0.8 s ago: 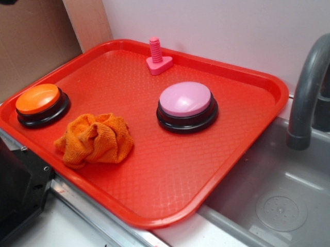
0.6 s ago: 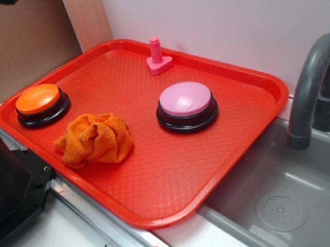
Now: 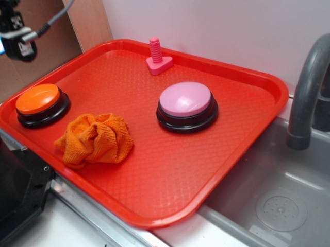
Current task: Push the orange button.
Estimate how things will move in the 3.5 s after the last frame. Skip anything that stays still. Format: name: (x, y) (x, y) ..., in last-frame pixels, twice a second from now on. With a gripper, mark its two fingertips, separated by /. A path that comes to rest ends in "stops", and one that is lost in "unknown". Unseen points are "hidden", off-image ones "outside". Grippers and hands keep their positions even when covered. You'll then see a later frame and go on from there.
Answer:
robot's right gripper: (2, 48)/(27, 54) outside/(18, 91) (17, 83)/(46, 90) (31, 87)/(57, 94) (32, 89)/(57, 99) (26, 84)/(51, 95) (13, 75)/(37, 85) (23, 52)/(49, 62)

